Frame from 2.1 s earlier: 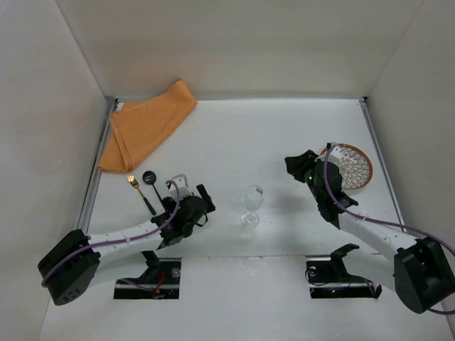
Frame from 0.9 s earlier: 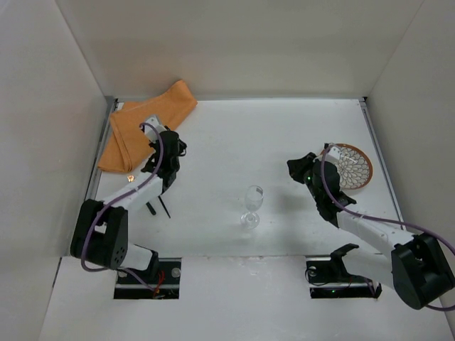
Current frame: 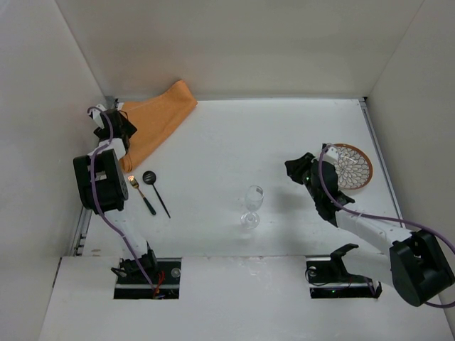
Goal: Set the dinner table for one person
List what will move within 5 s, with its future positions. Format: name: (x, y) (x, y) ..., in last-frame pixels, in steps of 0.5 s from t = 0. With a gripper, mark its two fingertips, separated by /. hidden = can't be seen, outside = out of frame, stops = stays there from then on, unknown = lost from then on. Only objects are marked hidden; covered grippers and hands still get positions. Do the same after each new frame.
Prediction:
orange cloth placemat: (144, 126) (149, 125) (161, 121) (176, 121) (201, 136) (210, 143) (216, 150) (215, 151) (215, 151) (221, 151) (234, 151)
robot's left gripper: (117, 139)/(129, 129) (119, 149)/(129, 140) (141, 134)/(143, 132) (178, 116)/(180, 115) (234, 138)/(236, 138) (242, 157)/(244, 158) (243, 163)/(247, 164) (219, 148)/(228, 147) (175, 152)/(184, 145) (179, 149)/(180, 148) (185, 140)/(186, 139)
robot's right gripper: (286, 162)/(289, 163) (284, 162)/(286, 163) (282, 162)/(284, 164) (282, 163)/(284, 164) (283, 161)/(286, 163) (280, 154)/(294, 161) (257, 149)/(269, 158) (245, 149)/(257, 160) (247, 150)/(249, 152) (256, 151)/(256, 152) (271, 172)/(273, 173)

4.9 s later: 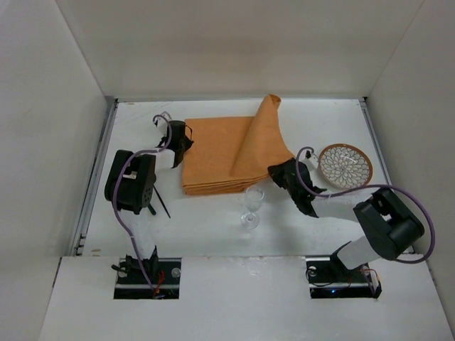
orange cloth placemat: (235, 152) (234, 148) (234, 148) (235, 148) (235, 148) (238, 143) stops
robot's left gripper: (185, 142)/(187, 141) (182, 129)/(183, 128) (177, 130)/(184, 124) (189, 124)/(199, 119) (185, 127)/(193, 121) (184, 125)/(192, 118) (191, 129)/(200, 122) (196, 151)/(204, 144) (191, 150)/(199, 144) (201, 169)/(203, 167) (197, 180)/(200, 178)
robot's right gripper: (270, 167)/(271, 168) (278, 171)/(288, 180) (272, 140)/(276, 142) (285, 122)/(296, 128) (286, 122)/(290, 125) (288, 107)/(292, 110) (285, 116)/(286, 117) (279, 123)/(280, 123) (287, 126)/(287, 126) (301, 146)/(303, 147) (358, 168)/(365, 183)

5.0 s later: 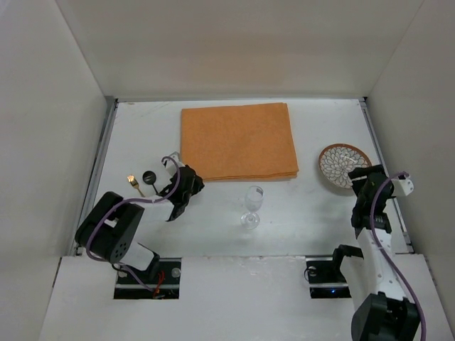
patterned plate with brown rim: (346, 166) (346, 166) (345, 166) (344, 163) (341, 164) (305, 138) (242, 123) (234, 133) stops
robot's left gripper: (197, 180)/(200, 178) (196, 179)/(199, 177) (200, 175)/(209, 172) (196, 176)/(205, 172) (194, 175)/(202, 171) stops
robot's right gripper: (358, 168)/(365, 183) (356, 182)/(362, 200) (356, 181)/(357, 189) (350, 177)/(352, 186) (348, 181)/(348, 181) (312, 142)/(312, 142) (255, 131)/(255, 131) (250, 143)/(250, 143) (252, 131)/(261, 141) (282, 136)/(282, 136) (257, 165)/(268, 160)

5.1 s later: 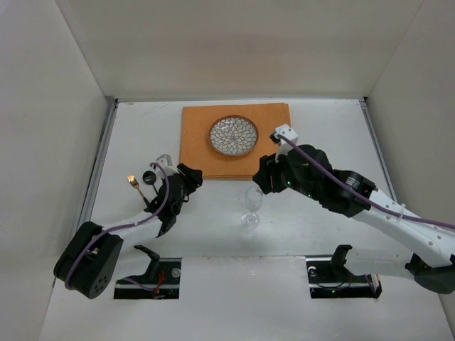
clear stemmed glass: (252, 206) (251, 206) (248, 205) (268, 123) (276, 107) (276, 105) (275, 103) stops
robot's left gripper: (191, 175)/(199, 170) (191, 174)/(199, 170) (193, 173)/(202, 169) (193, 173)/(202, 169) (194, 175)/(203, 171) (193, 176)/(203, 171) (194, 177)/(203, 172) (194, 177)/(203, 173) (194, 177)/(203, 173) (182, 178)/(186, 175) (150, 192)/(157, 187)
robot's right gripper: (254, 176)/(265, 170) (254, 189)/(264, 183) (257, 186)/(257, 186) (284, 107)/(284, 107) (292, 91)/(292, 91) (288, 91)/(290, 92) (285, 87)/(292, 87) (285, 80)/(295, 81) (297, 88)/(302, 89) (278, 156)/(279, 156) (268, 163)/(270, 163)

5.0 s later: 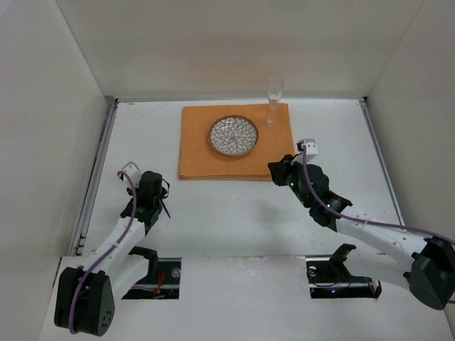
black spoon: (156, 192) (156, 192) (156, 192) (160, 183) (204, 157) (258, 141) (277, 143) (274, 146) stops
robot's left gripper: (150, 192)/(157, 186) (154, 195)/(160, 191) (155, 194)/(158, 192) (157, 187)/(159, 185) (208, 156)/(210, 155) (267, 140)/(270, 140) (276, 144)/(278, 143) (274, 147)/(276, 146) (267, 152)/(272, 151) (235, 149)/(247, 146) (145, 184)/(156, 176)
robot's right gripper: (269, 163)/(270, 163) (265, 165)/(267, 165) (265, 164)/(268, 164) (267, 163)/(279, 164) (293, 160)/(294, 161) (299, 158)/(308, 163) (300, 158)/(310, 164) (300, 158)/(309, 164) (301, 157)/(310, 162) (298, 163)/(299, 164) (296, 163)/(299, 165)

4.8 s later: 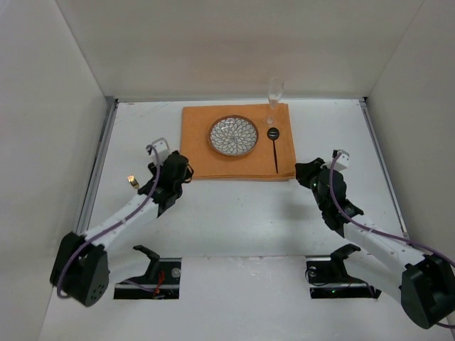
gold fork with dark handle: (141, 195) hidden (143, 193) (143, 190) (147, 192) (173, 159) (194, 131) (196, 140) (198, 145) stops
robot's left gripper: (169, 173)/(182, 167) (141, 200)/(148, 193) (145, 201)/(149, 197) (147, 197)/(149, 194) (150, 199)/(152, 196) (169, 172)/(172, 170) (195, 137)/(198, 136) (196, 148)/(199, 147) (198, 152)/(200, 152) (193, 154)/(203, 152) (186, 150)/(212, 147)

